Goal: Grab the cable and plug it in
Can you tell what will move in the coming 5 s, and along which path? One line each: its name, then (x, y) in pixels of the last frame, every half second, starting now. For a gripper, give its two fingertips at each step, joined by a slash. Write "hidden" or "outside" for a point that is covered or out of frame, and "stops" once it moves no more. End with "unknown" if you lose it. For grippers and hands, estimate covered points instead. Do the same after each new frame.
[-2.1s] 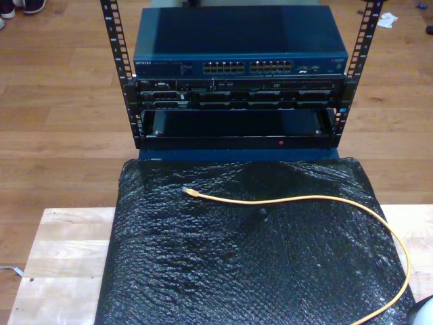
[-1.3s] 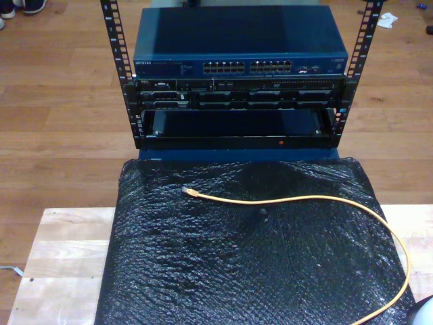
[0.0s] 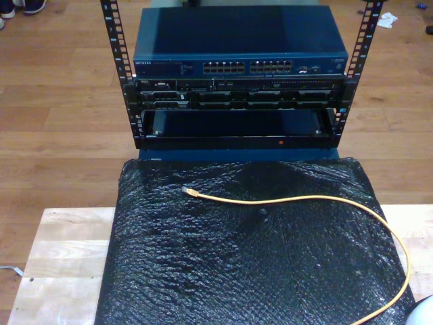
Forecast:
robot's left gripper: outside outside outside outside outside outside (15, 313)/outside (41, 306)/outside (51, 289)/outside (69, 279)/outside (96, 255)/(80, 296)
robot's right gripper: outside outside outside outside outside outside outside outside (428, 158)/(431, 120) (358, 161)/(361, 123) (288, 173)/(292, 138)

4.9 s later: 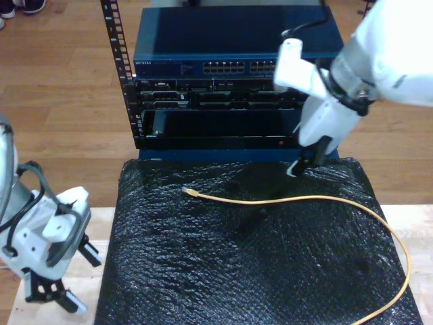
yellow ethernet cable: (344, 200) (344, 200) (344, 200) (344, 200) (344, 200) (344, 200) (344, 200) (343, 200) (341, 196) (339, 193) (339, 191)
robot's left gripper: (95, 263)/(78, 305) (91, 240)/(80, 278) (87, 235)/(78, 272) (87, 235)/(78, 272) (86, 235)/(78, 272) (86, 235)/(78, 272) (86, 235)/(77, 273) (86, 235)/(77, 273) (86, 236)/(78, 273) (87, 236)/(78, 274) (97, 229)/(88, 266)
robot's right gripper: (299, 171)/(304, 136) (248, 179)/(253, 145) (208, 199)/(218, 166) (197, 201)/(208, 169) (198, 204)/(209, 176) (204, 196)/(213, 175) (199, 198)/(207, 179) (200, 196)/(204, 185) (201, 194)/(203, 189) (198, 175)/(200, 169) (196, 165)/(197, 159)

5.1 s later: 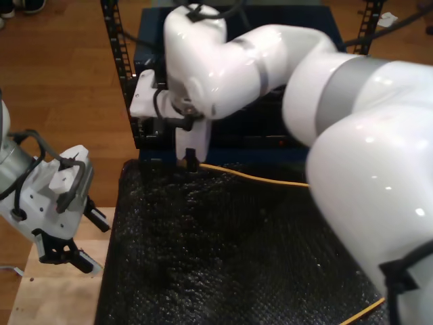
yellow ethernet cable: (340, 192) (354, 200) (361, 207) (359, 210) (363, 212) (361, 214) stops
robot's left gripper: (103, 228)/(93, 265) (127, 209)/(118, 247) (146, 185)/(139, 223) (193, 177)/(184, 217) (206, 161)/(199, 200) (215, 155)/(210, 194) (218, 161)/(213, 190) (222, 161)/(218, 185) (222, 166)/(220, 182) (223, 170)/(222, 179) (223, 172)/(223, 177)
robot's right gripper: (199, 167)/(200, 162) (230, 172)/(231, 166) (239, 182)/(239, 177) (237, 185)/(237, 180) (251, 183)/(251, 177) (245, 181)/(245, 176) stops

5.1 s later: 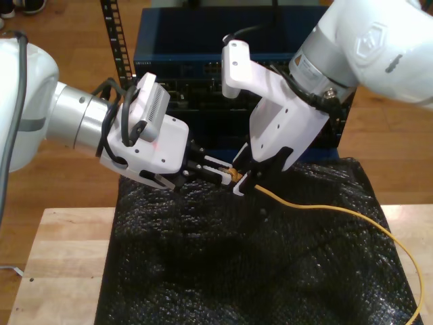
yellow ethernet cable: (359, 215) (358, 216) (347, 217) (333, 220) (323, 221) (317, 218) (312, 217) (305, 215) (299, 214) (296, 212) (294, 209)
robot's left gripper: (223, 173)/(223, 178) (223, 171)/(222, 176) (213, 167)/(212, 170) (204, 168)/(203, 171) (193, 158)/(190, 159) (187, 154)/(184, 155) (181, 145)/(177, 147) (170, 135)/(165, 136) (163, 136)/(158, 136) (158, 134)/(152, 134) (156, 132)/(150, 132)
robot's right gripper: (245, 185)/(244, 167) (252, 174)/(251, 135) (251, 147)/(252, 110) (264, 127)/(257, 74) (263, 125)/(254, 65) (243, 128)/(232, 63) (202, 161)/(184, 92) (209, 147)/(195, 76) (190, 154)/(176, 90) (186, 141)/(178, 96) (184, 135)/(179, 101)

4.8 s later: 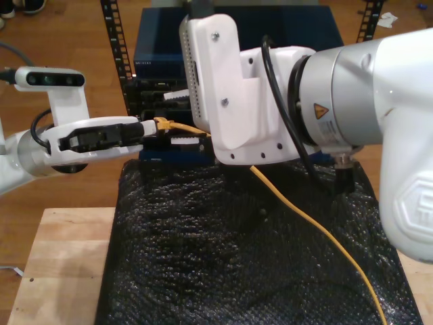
yellow ethernet cable: (295, 209) (293, 210) (292, 211) (292, 211) (296, 206) (296, 206) (300, 202) (299, 204) (298, 198) (311, 183) (354, 172)
robot's left gripper: (157, 132)/(151, 133) (154, 127)/(147, 127) (155, 127)/(149, 128) (156, 128)/(149, 129) (156, 128)/(149, 129) (156, 128)/(149, 129) (156, 128)/(149, 129) (161, 130)/(136, 131) (169, 129)/(124, 130) (170, 118)/(131, 121) (154, 133)/(131, 139)
robot's right gripper: (185, 135)/(179, 99) (181, 140)/(175, 106) (177, 141)/(171, 108) (174, 136)/(170, 113) (174, 124)/(172, 110) (173, 126)/(171, 112) (173, 124)/(171, 115) (173, 125)/(172, 116) (172, 114)/(172, 106) (213, 78)/(214, 70) (276, 79)/(278, 72)

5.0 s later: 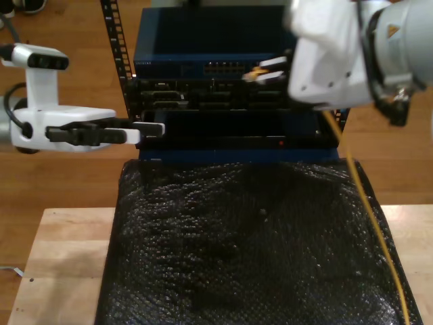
yellow ethernet cable: (354, 172) (366, 179) (376, 188) (385, 196) (391, 199) (391, 197) (390, 199) stops
robot's left gripper: (154, 133)/(131, 139) (110, 137)/(91, 151) (53, 165)/(33, 189) outside outside outside outside outside outside outside outside
robot's right gripper: (276, 79)/(278, 72) (288, 90)/(290, 84) (306, 108)/(307, 102) (316, 128)/(317, 122) (330, 140)/(331, 135) (335, 158)/(337, 153) (338, 174)/(339, 169) (338, 176)/(340, 171) (341, 181)/(343, 176) (341, 181)/(343, 176) (342, 177)/(343, 172)

